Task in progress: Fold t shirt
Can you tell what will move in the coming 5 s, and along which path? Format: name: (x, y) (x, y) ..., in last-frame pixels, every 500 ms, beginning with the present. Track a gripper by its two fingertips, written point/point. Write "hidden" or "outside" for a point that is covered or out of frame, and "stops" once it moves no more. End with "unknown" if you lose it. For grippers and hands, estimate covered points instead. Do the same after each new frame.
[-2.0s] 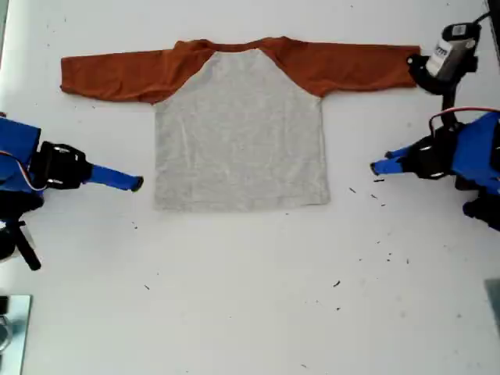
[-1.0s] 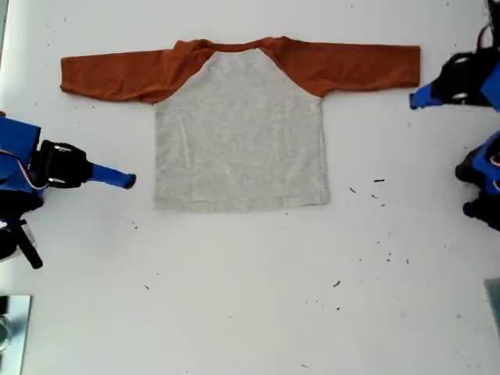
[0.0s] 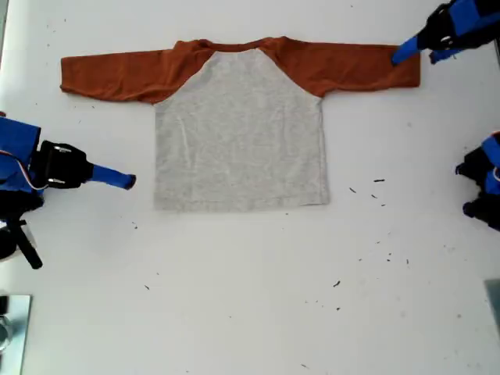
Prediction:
grey shirt with rust sleeves: (241, 114) (257, 108) (273, 98) (268, 99) (260, 106) stops
robot's left gripper: (131, 187)/(131, 187) (131, 187)/(131, 187) (131, 187)/(131, 187) (131, 189)/(131, 189) (131, 189)/(131, 189) (131, 186)/(131, 186) (104, 125)/(104, 125) (63, 58)/(77, 39) (81, 62)/(105, 39) (96, 87)/(113, 75) (103, 75)/(104, 74)
robot's right gripper: (436, 45)/(407, 45) (422, 49)/(418, 49) outside (343, 47)/(339, 48) (335, 73)/(323, 77) (395, 151)/(392, 151) (389, 152)/(386, 153) stops

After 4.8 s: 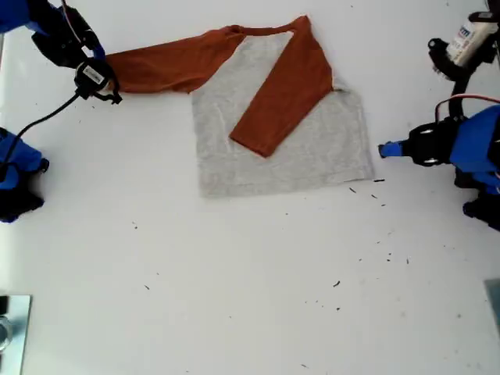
grey shirt with rust sleeves: (257, 105) (264, 108) (270, 111) (277, 114) (277, 114) (277, 114) (277, 114) (277, 114) (277, 115) (272, 176) (265, 160)
robot's left gripper: (104, 79)/(107, 77) (103, 44)/(103, 43) (199, 41)/(199, 41) (272, 103)/(282, 106) (180, 128)/(180, 128) (139, 147)/(140, 147) (178, 159)/(200, 158) (200, 179)/(221, 179) (222, 188)/(223, 188) (201, 248)/(202, 248) (196, 227)/(197, 228)
robot's right gripper: (388, 151)/(385, 151) (388, 151)/(385, 151) (388, 151)/(385, 151) (388, 151)/(385, 151) (388, 151)/(385, 151) (392, 153)/(388, 153) (385, 135)/(355, 140) (364, 153)/(338, 158) (345, 159)/(341, 160) (355, 204)/(352, 206) (319, 183)/(316, 185)

